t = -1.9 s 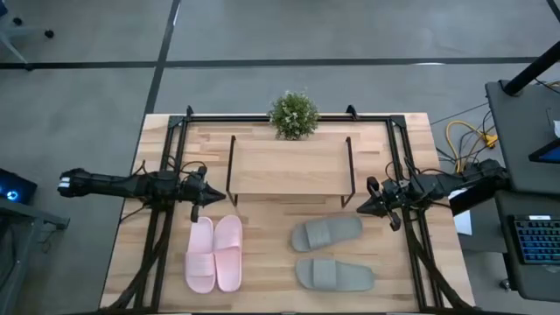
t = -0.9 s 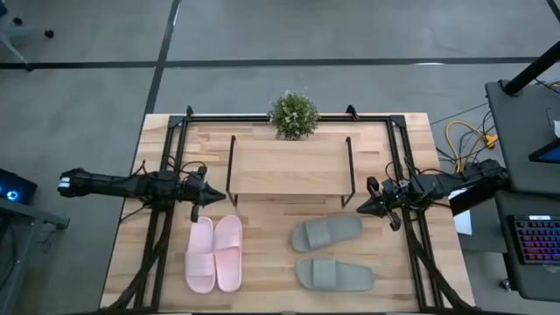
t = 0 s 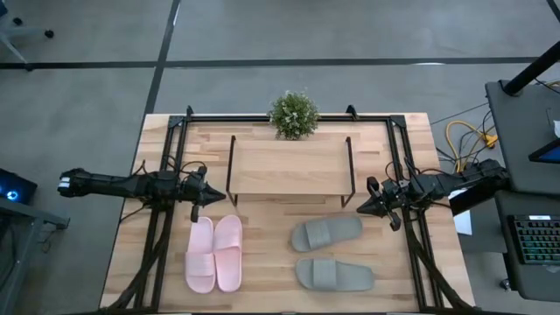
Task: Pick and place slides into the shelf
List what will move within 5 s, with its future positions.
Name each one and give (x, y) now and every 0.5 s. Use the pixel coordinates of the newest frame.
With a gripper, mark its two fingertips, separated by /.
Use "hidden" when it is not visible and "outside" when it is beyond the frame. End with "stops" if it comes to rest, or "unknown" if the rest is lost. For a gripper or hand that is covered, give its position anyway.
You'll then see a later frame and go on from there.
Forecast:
robot's left gripper: (225, 198)/(225, 198) (225, 198)/(225, 198) (225, 198)/(225, 198) (215, 178)/(215, 178) (208, 165)/(207, 168) (206, 156)/(202, 166) (208, 158)/(204, 167) stops
robot's right gripper: (357, 211)/(357, 211) (357, 211)/(357, 211) (357, 210)/(357, 210) (364, 177)/(364, 177) (367, 177)/(362, 173) (351, 209)/(348, 205) (345, 236)/(345, 232) (334, 246)/(337, 241) (329, 245)/(335, 241) (327, 243)/(333, 239) (324, 240)/(331, 236)

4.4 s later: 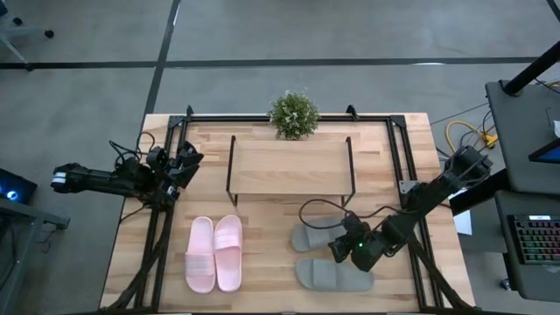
gray slide sandal: (327, 233) (327, 233) (326, 235) (323, 238) (320, 238) (314, 224) (307, 210) (302, 198) (299, 186) (295, 180) (293, 179)
robot's left gripper: (211, 159)/(208, 168) (211, 159)/(208, 168) (211, 159)/(208, 168) (212, 159)/(208, 169) (212, 160)/(209, 169) (215, 163)/(213, 172) (239, 166)/(238, 178) (247, 163)/(247, 176) (260, 171)/(260, 183) (268, 175)/(267, 186) (273, 174)/(272, 183)
robot's right gripper: (328, 244)/(334, 240) (325, 240)/(331, 236) (322, 241)/(328, 238) (323, 240)/(323, 240) (315, 248)/(315, 248) (309, 248)/(309, 248) (305, 228)/(305, 228) (307, 207)/(307, 207) (302, 192)/(302, 192) (297, 183)/(297, 183) (294, 181)/(294, 181)

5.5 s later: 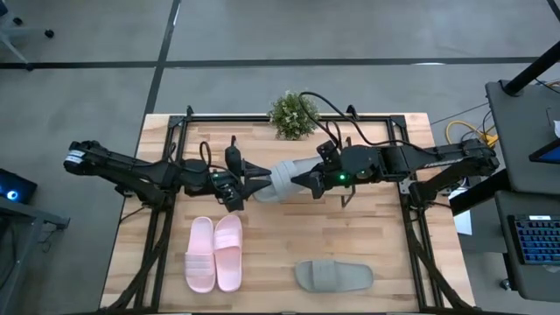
gray slide sandal: (291, 179) (290, 179) (291, 178) (289, 167) (286, 155) (281, 150) (274, 150) (267, 150) (263, 153) (260, 156) (257, 157)
robot's left gripper: (273, 172)/(272, 181) (275, 172)/(275, 181) (281, 179)/(281, 180) (277, 168)/(277, 168) (272, 159)/(272, 159) (258, 150)/(258, 150) (259, 156)/(259, 156) (260, 162)/(260, 162) (257, 166)/(257, 166) (255, 169)/(255, 169) (252, 171)/(252, 171)
robot's right gripper: (292, 180)/(292, 180) (291, 183)/(291, 183) (292, 184)/(292, 184) (294, 176)/(294, 175) (303, 159)/(304, 155) (310, 148)/(312, 143) (310, 151)/(312, 146) (314, 152)/(316, 147) stops

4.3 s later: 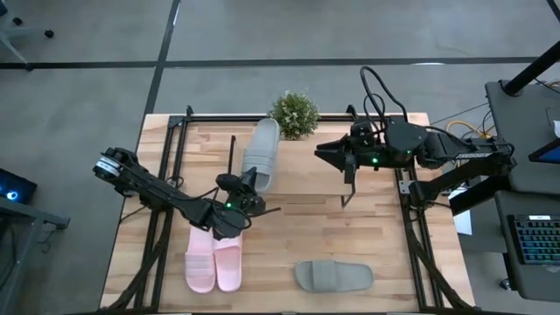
gray slide sandal: (261, 156) (258, 157) (256, 158) (254, 158) stops
robot's left gripper: (256, 168)/(256, 168) (254, 171)/(254, 171) (251, 172)/(251, 172) (249, 172)/(250, 173) (248, 171)/(251, 175) (249, 173)/(253, 179) (235, 158)/(244, 166) (225, 154)/(231, 164) (223, 177)/(224, 181) (213, 171)/(213, 172) (209, 169)/(209, 170)
robot's right gripper: (315, 152)/(316, 147) (315, 152)/(316, 147) (315, 152)/(316, 148) (315, 152)/(317, 148) (315, 152)/(317, 148) (315, 152)/(317, 148) (315, 153)/(316, 148) (313, 157)/(315, 151) (313, 168)/(313, 162) (313, 170)/(314, 166) (327, 197)/(329, 195)

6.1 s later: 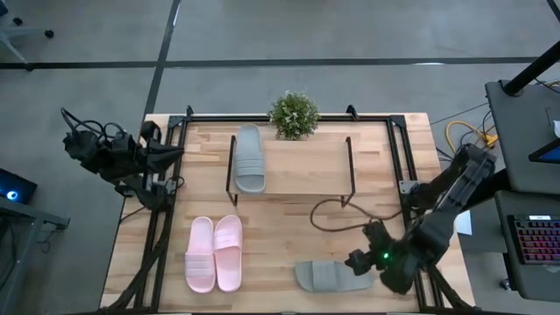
gray slide sandal: (333, 277) (333, 277) (333, 277) (333, 277) (333, 277) (332, 272) (333, 261) (320, 221) (312, 186) (305, 163) (296, 150)
robot's left gripper: (194, 158)/(194, 158) (196, 159)/(196, 160) (195, 159)/(195, 159) (194, 158)/(194, 158) (193, 156)/(193, 157) (193, 156)/(193, 157) (194, 157)/(194, 158) (196, 159)/(196, 159) (200, 162)/(200, 163) (206, 164)/(206, 165) (210, 158)/(210, 159)
robot's right gripper: (345, 263)/(358, 259) (332, 276)/(345, 274) (329, 274)/(341, 272) (320, 276)/(332, 274) (321, 276)/(328, 275) (325, 278)/(325, 278) (323, 262)/(323, 262) (321, 225)/(321, 225) (317, 191)/(317, 191) (310, 166)/(310, 166) (300, 155)/(300, 155)

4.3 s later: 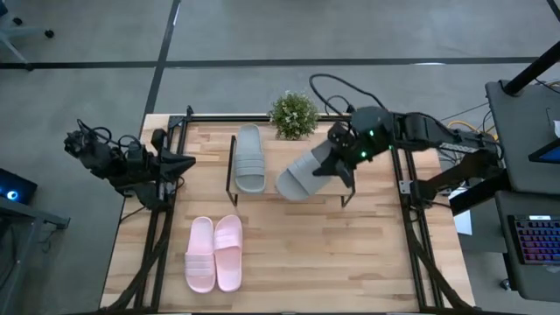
gray slide sandal: (309, 170) (299, 152) (291, 148) (287, 156) (290, 160) (291, 160) (293, 159) (294, 158) (294, 158) (294, 155) (294, 153)
robot's left gripper: (205, 168)/(205, 168) (206, 158)/(206, 158) (227, 162)/(229, 165) (243, 161)/(249, 170) (265, 172)/(269, 179) (274, 167)/(276, 174) (274, 162)/(276, 168) (277, 158)/(279, 163) (280, 160)/(280, 160) (278, 157)/(278, 157) (276, 156)/(276, 156)
robot's right gripper: (313, 174)/(313, 174) (306, 160)/(306, 160) (296, 150)/(296, 150) (291, 158)/(291, 158) (292, 161)/(292, 161) (293, 165)/(293, 165) (293, 166)/(293, 166) (294, 167)/(294, 167) (296, 168)/(296, 168) (295, 159)/(294, 158) (296, 155)/(295, 153)

